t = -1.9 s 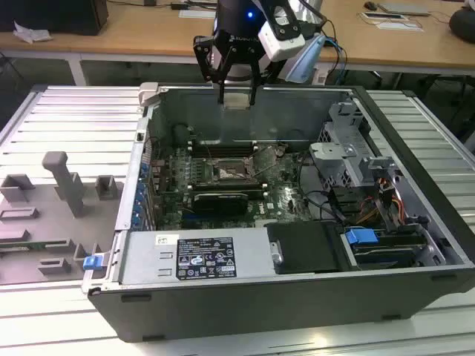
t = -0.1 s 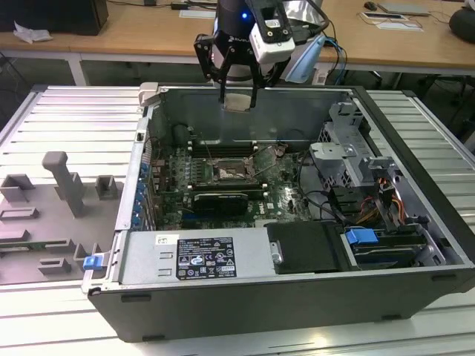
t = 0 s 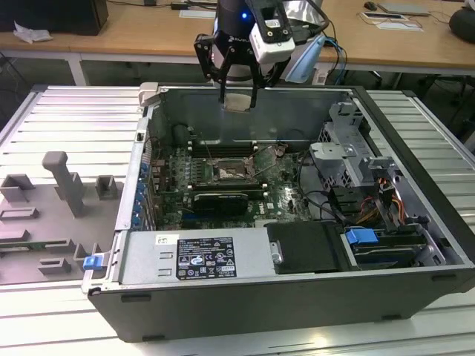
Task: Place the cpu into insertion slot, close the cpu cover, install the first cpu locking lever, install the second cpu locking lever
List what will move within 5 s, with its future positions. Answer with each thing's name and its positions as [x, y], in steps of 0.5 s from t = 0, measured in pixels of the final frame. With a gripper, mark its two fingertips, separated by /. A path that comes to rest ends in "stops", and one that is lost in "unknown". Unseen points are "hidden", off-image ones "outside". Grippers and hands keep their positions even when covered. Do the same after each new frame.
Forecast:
gripper: [250, 118]/[224, 115] [251, 119]/[225, 115] [251, 119]/[225, 114] [252, 120]/[227, 114] [252, 121]/[228, 114] [252, 122]/[228, 114] [252, 123]/[229, 114] [253, 124]/[230, 113] [253, 125]/[232, 113] stops

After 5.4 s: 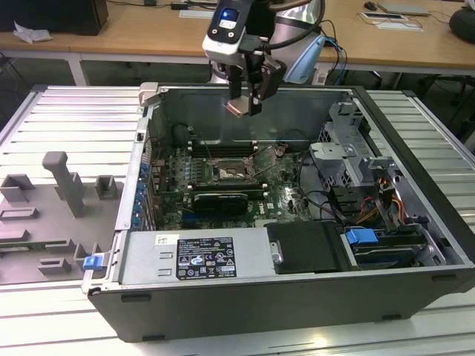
square silver CPU chip: [241, 106] [241, 107] [242, 107] [242, 108] [243, 109] [244, 110] [245, 112] [245, 116] [244, 121] [244, 123] [244, 125]
gripper: [253, 127]/[236, 114] [252, 128]/[237, 114] [252, 129]/[238, 114] [251, 131]/[240, 115] [251, 132]/[242, 116] [250, 134]/[243, 117] [249, 136]/[244, 119] [249, 138]/[243, 121] [248, 143]/[243, 126] [248, 146]/[243, 129] [247, 147]/[243, 131]

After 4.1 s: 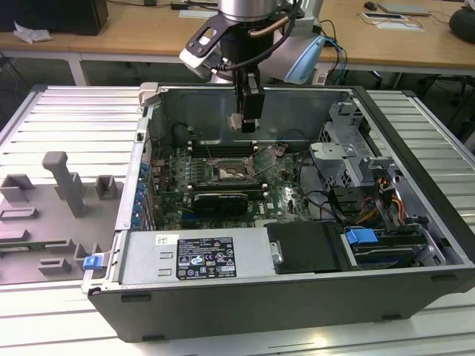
square silver CPU chip: [244, 122] [244, 123] [244, 125] [243, 127] [243, 128] [242, 130] [242, 133] [241, 136] [241, 140] [240, 144] [239, 148]
gripper: [248, 144]/[243, 127] [248, 146]/[243, 130] [247, 148]/[243, 131] [247, 149]/[242, 132] [247, 151]/[242, 134] [247, 152]/[242, 135] [247, 155]/[242, 138] [246, 158]/[243, 141] [246, 161]/[242, 145] [245, 165]/[241, 149] [243, 170]/[239, 154]

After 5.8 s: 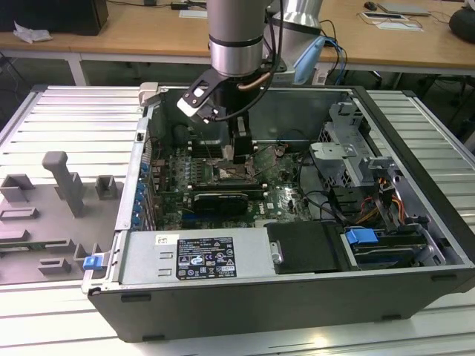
square silver CPU chip: [235, 153] [234, 155] [233, 158] [232, 160] [232, 163] [232, 165] stops
gripper: [240, 174]/[236, 158] [238, 176]/[234, 159] [236, 178]/[233, 162] [235, 182]/[231, 166] [234, 184]/[231, 168] stops

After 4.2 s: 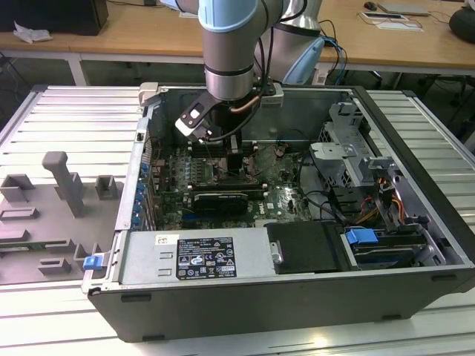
gripper: [234, 185]/[231, 169] [234, 186]/[232, 170] [234, 187]/[232, 171] [234, 188]/[232, 172] [234, 188]/[232, 172] [234, 188]/[232, 172] [235, 189]/[232, 170] [235, 187]/[232, 169] [235, 183]/[233, 167] [234, 177]/[234, 172] [234, 174]/[234, 174]

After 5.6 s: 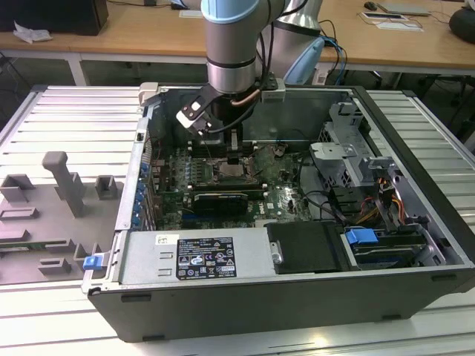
gripper: [234, 173]/[234, 173] [236, 172]/[236, 172] [238, 171]/[238, 171] [240, 167]/[240, 167] [240, 164]/[240, 164] [244, 161]/[244, 161] [247, 160]/[247, 159] [256, 158]/[256, 158] [260, 156]/[260, 155] [262, 157]/[262, 156] [265, 158]/[265, 158]

